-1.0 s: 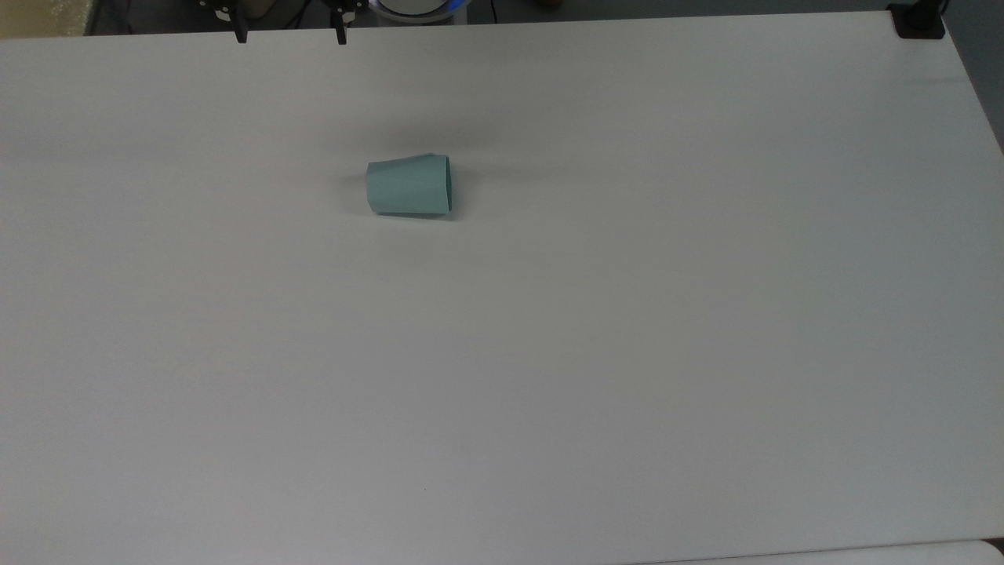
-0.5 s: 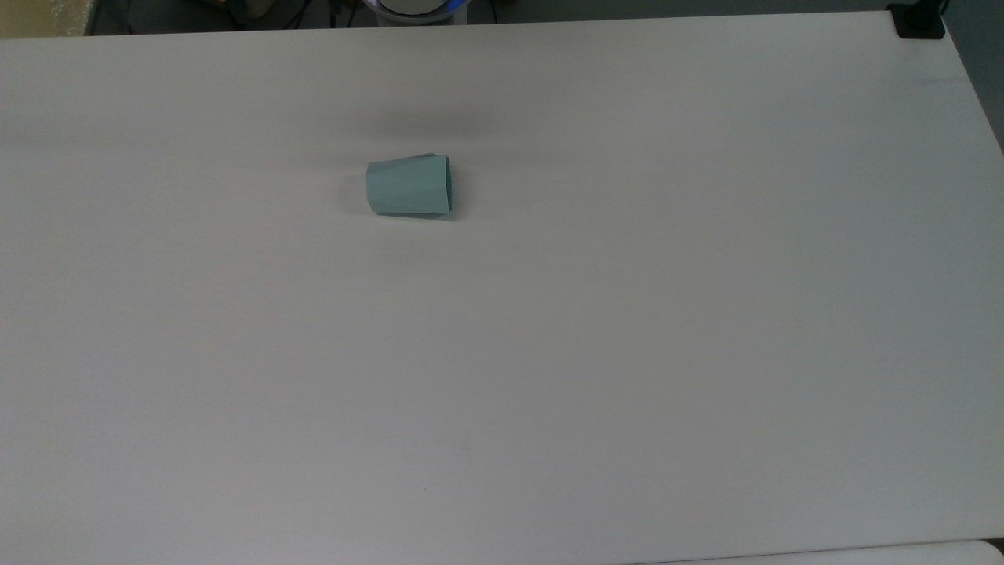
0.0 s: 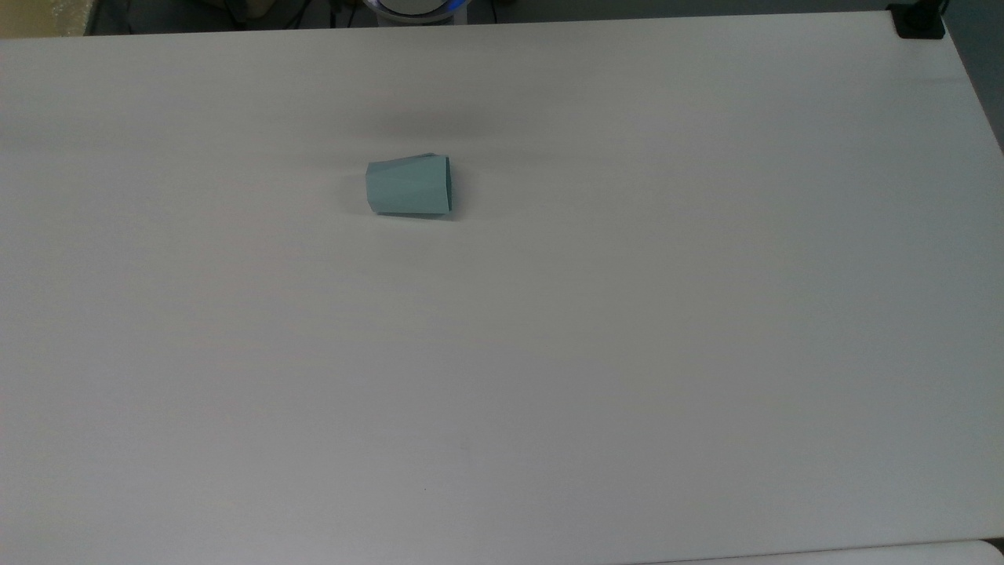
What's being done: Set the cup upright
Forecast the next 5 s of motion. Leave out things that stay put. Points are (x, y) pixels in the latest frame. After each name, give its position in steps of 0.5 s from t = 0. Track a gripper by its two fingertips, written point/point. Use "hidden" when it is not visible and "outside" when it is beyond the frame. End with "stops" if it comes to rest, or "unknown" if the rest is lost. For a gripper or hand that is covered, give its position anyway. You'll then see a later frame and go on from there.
teal faceted cup: (409, 185) (409, 185) (409, 185) (409, 185) (409, 185) (409, 185) (409, 185) (409, 185) (408, 187) (409, 186) (431, 178)
black robot gripper: outside outside (320, 53)/(414, 68) (400, 98)/(476, 122) (421, 129)/(478, 156) (417, 141)/(461, 173) (409, 147)/(443, 182) (392, 159)/(425, 191) (392, 169)/(404, 181) (391, 171)/(402, 180) (407, 165)/(419, 175)

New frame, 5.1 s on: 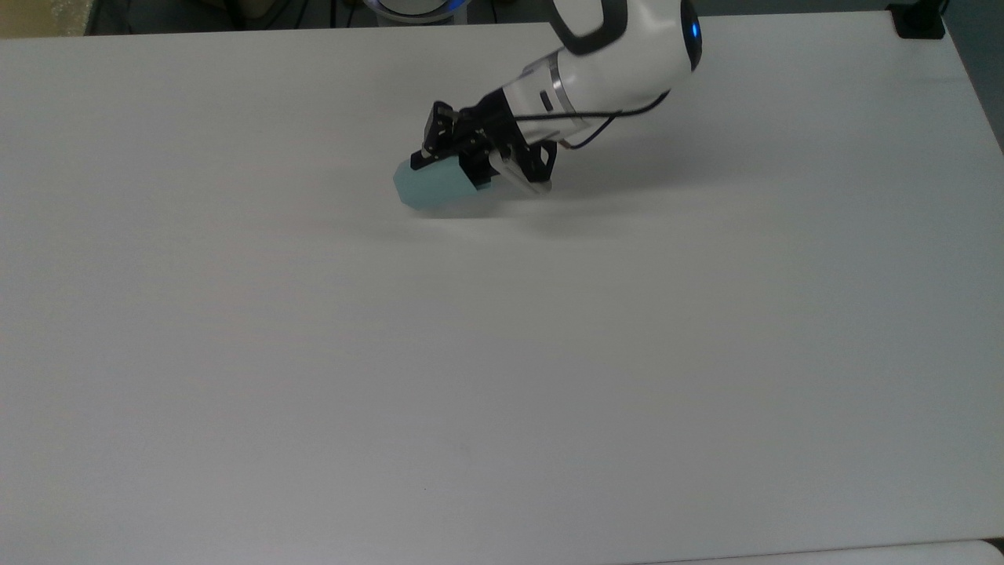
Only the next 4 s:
teal faceted cup: (439, 176) (467, 184) (482, 171) (456, 183) (443, 200) (441, 210) stops
black robot gripper: (413, 163)/(425, 173) (434, 179)/(446, 184) (445, 178)/(467, 181) (436, 192)/(455, 193) (423, 207)/(443, 209) (416, 216)/(440, 220) (401, 210)/(442, 226) (380, 174)/(442, 194) (364, 144)/(442, 160)

